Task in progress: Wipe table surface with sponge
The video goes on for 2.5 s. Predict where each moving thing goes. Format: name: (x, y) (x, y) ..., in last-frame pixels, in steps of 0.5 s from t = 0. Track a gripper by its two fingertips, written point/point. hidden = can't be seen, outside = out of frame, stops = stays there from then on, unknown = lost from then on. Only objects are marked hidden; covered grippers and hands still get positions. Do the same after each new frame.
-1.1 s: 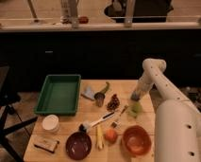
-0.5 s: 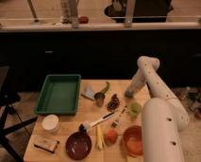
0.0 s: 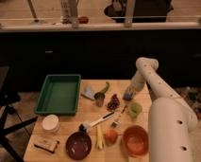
blue sponge: (128, 96) (132, 97) (133, 95) (130, 95) (127, 97) (131, 97)
robot's right gripper: (131, 97)/(130, 97) (136, 98)/(135, 97) (137, 96)/(136, 95) (131, 95)/(130, 94) (130, 97)/(129, 96) (134, 98)/(133, 97)

